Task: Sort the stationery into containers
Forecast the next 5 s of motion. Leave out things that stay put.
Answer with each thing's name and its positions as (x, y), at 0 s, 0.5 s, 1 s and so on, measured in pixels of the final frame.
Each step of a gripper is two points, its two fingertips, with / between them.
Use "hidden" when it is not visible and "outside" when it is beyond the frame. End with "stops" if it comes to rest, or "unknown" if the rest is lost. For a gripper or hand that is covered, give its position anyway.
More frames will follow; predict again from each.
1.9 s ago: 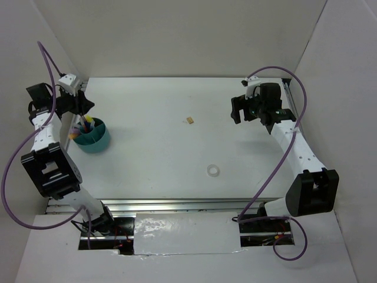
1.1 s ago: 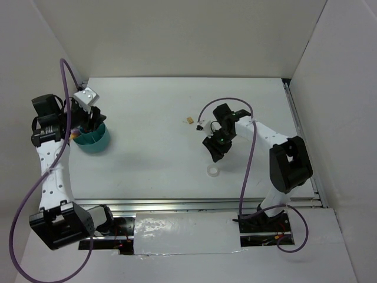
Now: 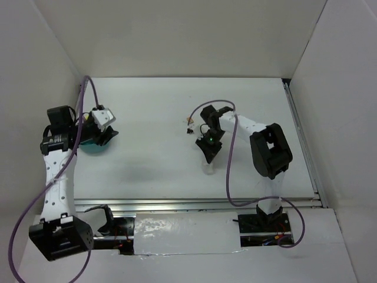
clear tape roll: (208, 167) (189, 143) (190, 148) (187, 149) (185, 149) (179, 149) (138, 131) hidden hidden hidden (83, 136)
robot's left gripper: (112, 121)/(119, 132) (175, 131)/(171, 143) (186, 143)/(178, 154) (189, 143)/(181, 153) (187, 146)/(182, 152) (185, 150)/(182, 154) (152, 129)/(152, 133) (94, 128)/(95, 133) (79, 134)/(79, 138) (76, 135)/(76, 139) (81, 134)/(81, 138)
robot's right gripper: (209, 162)/(209, 162) (191, 139)/(191, 139) (190, 149)/(190, 149) (187, 150)/(187, 150) (185, 147)/(185, 147) (185, 143)/(187, 138) (200, 123)/(204, 118) (201, 125)/(205, 120) (201, 128)/(206, 123) (201, 130)/(206, 125) (202, 132)/(207, 127)

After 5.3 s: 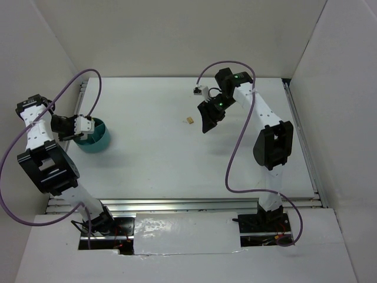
clear tape roll: (84, 136) (88, 143) (87, 145) (87, 145) (87, 145) (87, 145) (87, 145) (87, 145) (87, 145) hidden hidden
small tan eraser: (190, 120) (190, 120) (190, 120) (190, 120) (190, 120) (191, 120) (182, 122) (171, 121) (153, 101) (147, 109) (146, 111)
robot's left gripper: (81, 134)/(81, 138) (82, 131)/(81, 138) (82, 120)/(82, 127) (108, 91)/(116, 103) (113, 98)/(124, 106) (114, 99)/(126, 108) (113, 102)/(125, 111) (109, 115)/(119, 116) (116, 115)/(125, 121) (125, 111)/(139, 129) (135, 107)/(148, 126)
robot's right gripper: (203, 132)/(208, 127) (204, 133)/(209, 128) (204, 131)/(209, 127) (192, 113)/(204, 108) (186, 123)/(196, 119) (186, 120)/(195, 117) (188, 121)/(191, 120) (168, 121)/(171, 120) (151, 101)/(152, 100) (146, 109)/(146, 109) (143, 113)/(143, 112)

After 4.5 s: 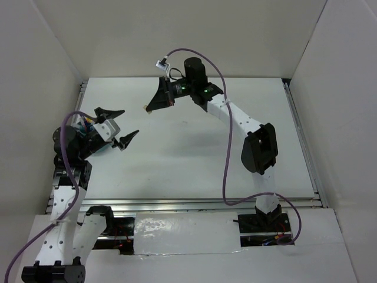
small tan eraser: (147, 109) (146, 111) (145, 112) (145, 112) (145, 112) (145, 113) hidden hidden hidden (100, 123) (99, 125)
robot's left gripper: (125, 111)/(139, 129) (135, 107)/(148, 126) (138, 106)/(151, 123) (141, 106)/(151, 121) (143, 107)/(151, 118) (144, 108)/(150, 115) (127, 112)/(135, 117) (100, 132)/(108, 129) (93, 136)/(100, 131) (92, 131)/(98, 125) (93, 128)/(98, 122)
robot's right gripper: (146, 109)/(146, 109) (143, 113)/(143, 112) (143, 113)/(143, 112) (143, 113)/(143, 113) (143, 113)/(143, 112) (143, 113)/(142, 112) (160, 101)/(163, 99) (167, 103)/(172, 100) (170, 104)/(176, 100) (174, 102)/(179, 98) (175, 102)/(181, 98)

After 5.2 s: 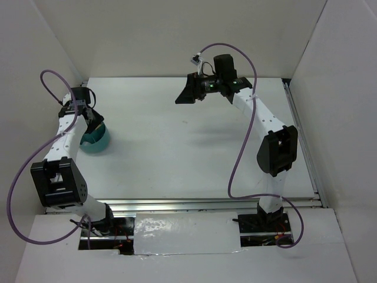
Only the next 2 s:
robot's left gripper: (94, 129)/(99, 123) (94, 130)/(99, 124) (93, 131)/(100, 123) (102, 113)/(111, 107) (141, 110)/(159, 115)
robot's right gripper: (176, 101)/(182, 98) (176, 101)/(182, 98) (176, 101)/(182, 98) (176, 102)/(182, 98) (210, 102)/(225, 99)

